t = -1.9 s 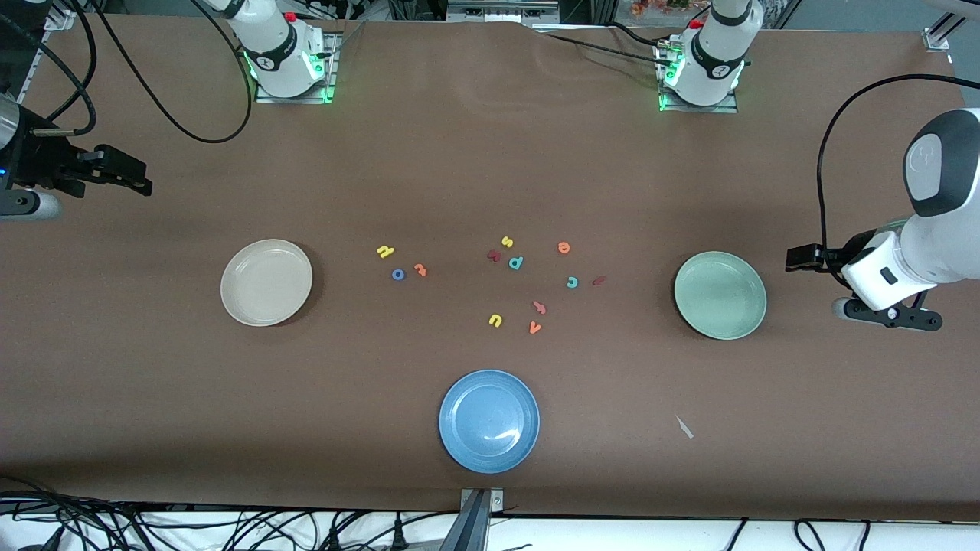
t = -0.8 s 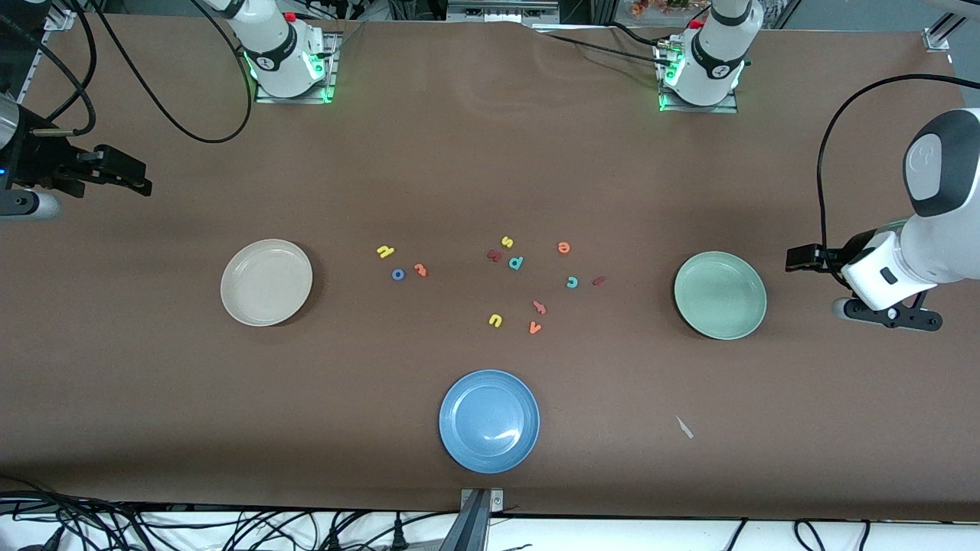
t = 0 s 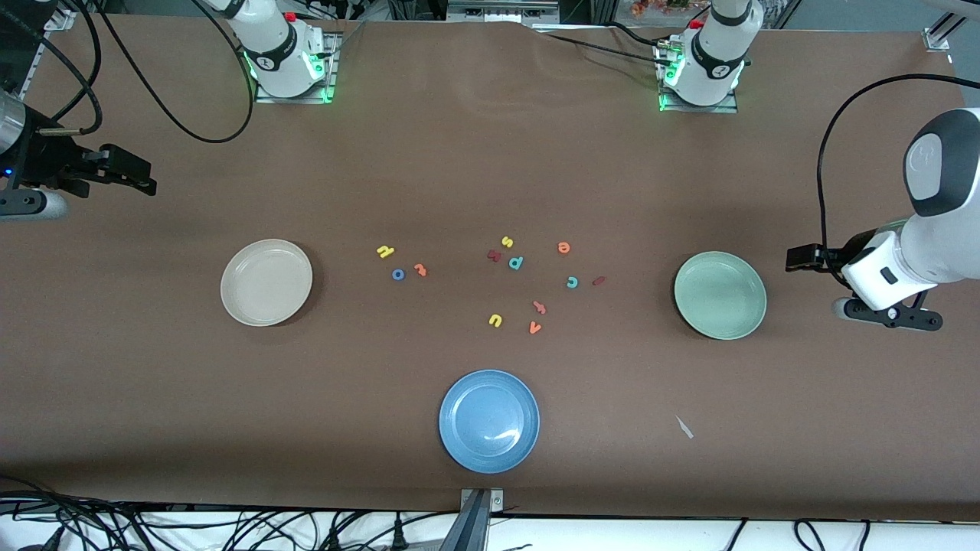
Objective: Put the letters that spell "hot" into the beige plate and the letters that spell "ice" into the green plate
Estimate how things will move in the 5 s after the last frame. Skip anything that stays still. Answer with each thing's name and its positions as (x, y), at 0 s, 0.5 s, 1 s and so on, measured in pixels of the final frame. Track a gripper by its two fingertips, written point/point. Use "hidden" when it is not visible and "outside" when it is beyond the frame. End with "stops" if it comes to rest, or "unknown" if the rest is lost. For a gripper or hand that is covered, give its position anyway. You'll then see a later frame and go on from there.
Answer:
robot's left gripper: (790, 266)/(842, 274) (814, 240)/(871, 248) (815, 230)/(872, 239) stops

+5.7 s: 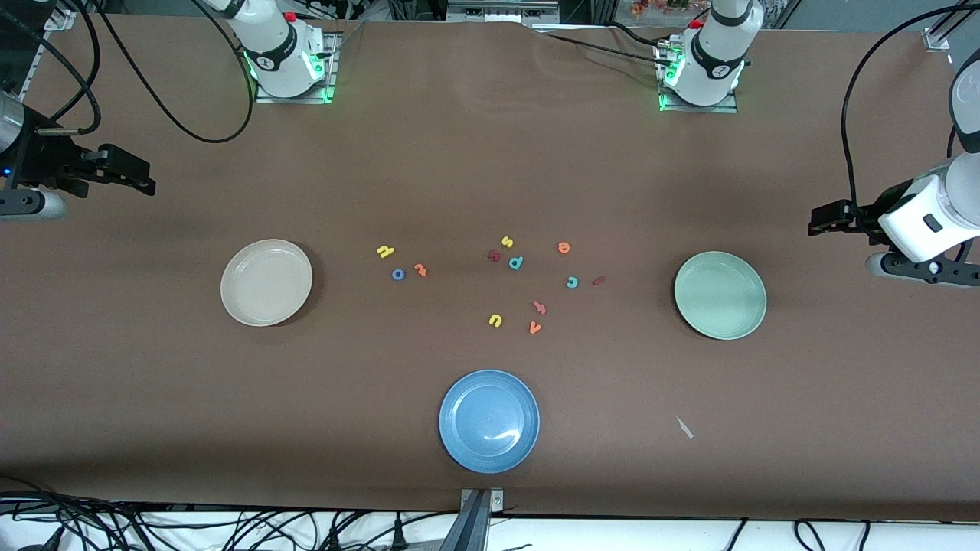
robot's right gripper: (89, 192)/(151, 190) (89, 192)/(151, 190) (89, 192)/(151, 190) (89, 192)/(151, 190) (94, 202)/(155, 200) (127, 230)/(183, 228) (149, 240)/(202, 238) (162, 241)/(213, 238) (269, 259)/(316, 258) (336, 259)/(378, 262) (346, 252)/(384, 255)

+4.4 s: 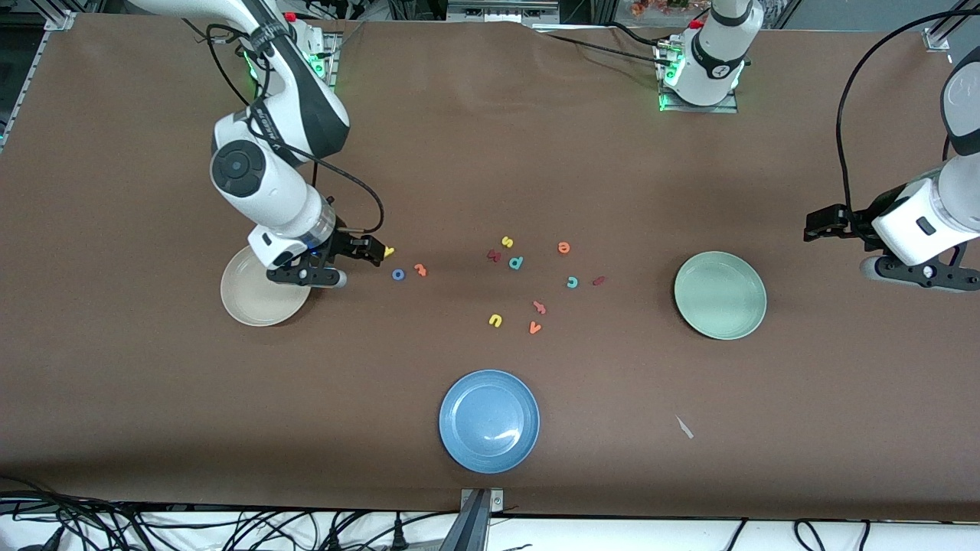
robot's left gripper: (807, 236)/(863, 244) (810, 245)/(864, 253) (818, 261)/(869, 263) (709, 274)/(756, 264) (619, 273)/(657, 255) (580, 258)/(608, 237) (557, 249)/(580, 231) (553, 248)/(571, 235) (555, 247)/(568, 237) stops
robot's right gripper: (333, 260)/(375, 263) (344, 253)/(382, 257) (366, 243)/(402, 245) (366, 245)/(402, 246) (361, 247)/(399, 246) (364, 249)/(399, 248) (365, 250)/(397, 249) (375, 252)/(395, 250) (376, 252)/(394, 251) (367, 253)/(384, 252) (327, 254)/(345, 253)

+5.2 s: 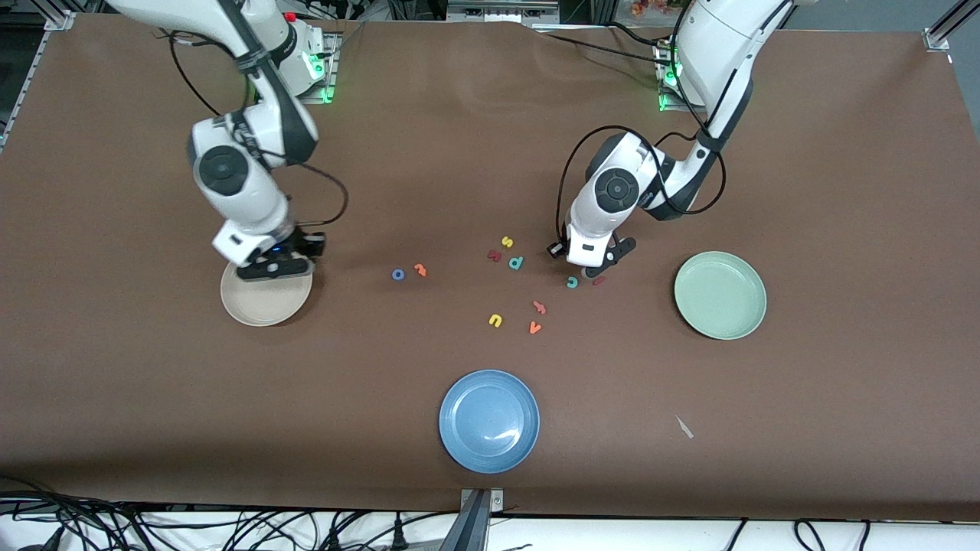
blue letter o: (398, 274) (398, 274) (398, 274) (398, 274) (398, 274) (398, 274) (398, 274) (398, 274) (398, 274) (349, 278) (318, 280)
robot's left gripper: (560, 250)/(568, 244) (596, 251)/(606, 245) (691, 260)/(702, 257) (726, 266)/(737, 264) (719, 277)/(733, 275) (717, 289)/(756, 282) (724, 297)/(765, 291) stops
robot's right gripper: (293, 262)/(311, 260) (242, 269)/(261, 266) (237, 268)/(274, 263) (304, 263)/(340, 264) (366, 267)/(399, 272) (372, 269)/(404, 274) (374, 269)/(404, 274) (377, 270)/(403, 275) (385, 273)/(397, 275) (374, 277)/(385, 278) (275, 279)/(288, 279)

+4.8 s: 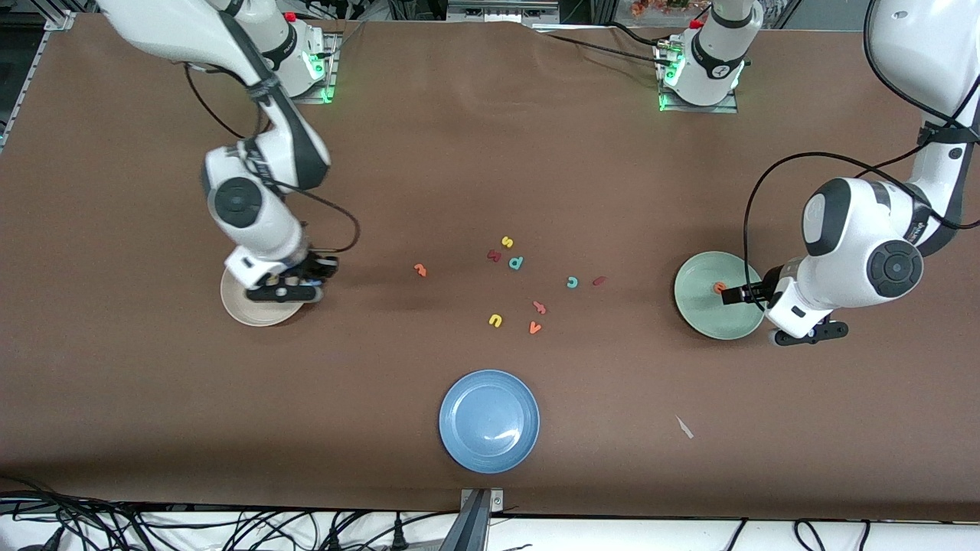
blue letter o: (318, 280) hidden hidden (274, 286) stops
robot's left gripper: (726, 297)/(768, 290) (691, 287)/(734, 277) (629, 283)/(669, 265) (597, 301)/(631, 280) (595, 296)/(627, 277) (585, 281)/(608, 267) (589, 281)/(608, 270) (590, 282)/(607, 271) (592, 281)/(603, 274) (593, 282)/(603, 275) (632, 279)/(644, 273)
robot's right gripper: (308, 279)/(320, 279) (261, 275)/(287, 273) (294, 272)/(328, 275) (367, 270)/(399, 279) (400, 271)/(429, 283) (408, 266)/(436, 280) stops

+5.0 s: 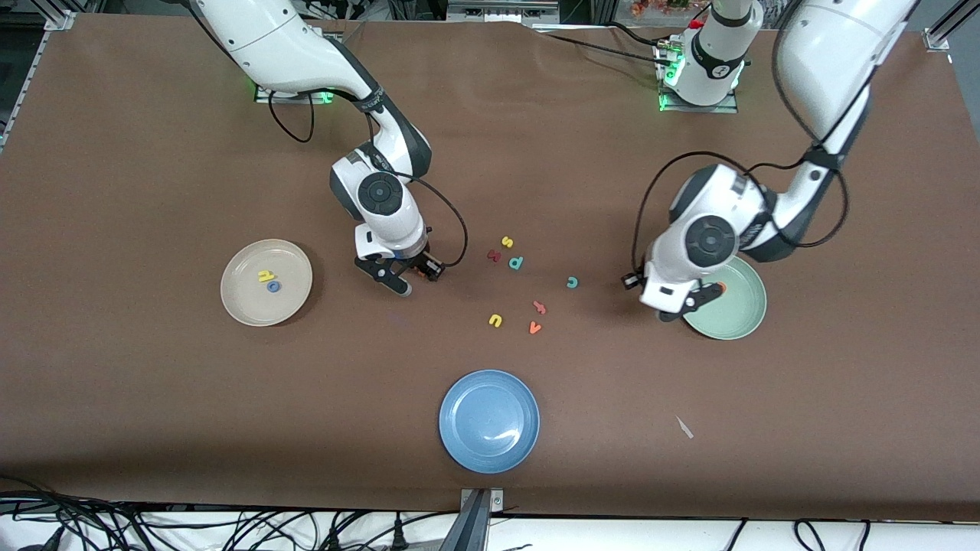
robot's left gripper: (638, 277)/(650, 272) (695, 278)/(708, 274) (690, 281)/(715, 275) (667, 283)/(705, 272) (635, 277)/(671, 261) (600, 282)/(632, 264) (588, 287)/(619, 268) (585, 287)/(616, 268) stops
robot's right gripper: (413, 266)/(432, 278) (414, 266)/(431, 278) (415, 268)/(429, 277) (416, 270)/(428, 277) (363, 274)/(376, 281) (266, 263)/(282, 266) (246, 252)/(287, 260) (223, 242)/(270, 252) (152, 213)/(206, 213) (107, 194)/(165, 190) (131, 192)/(189, 186)

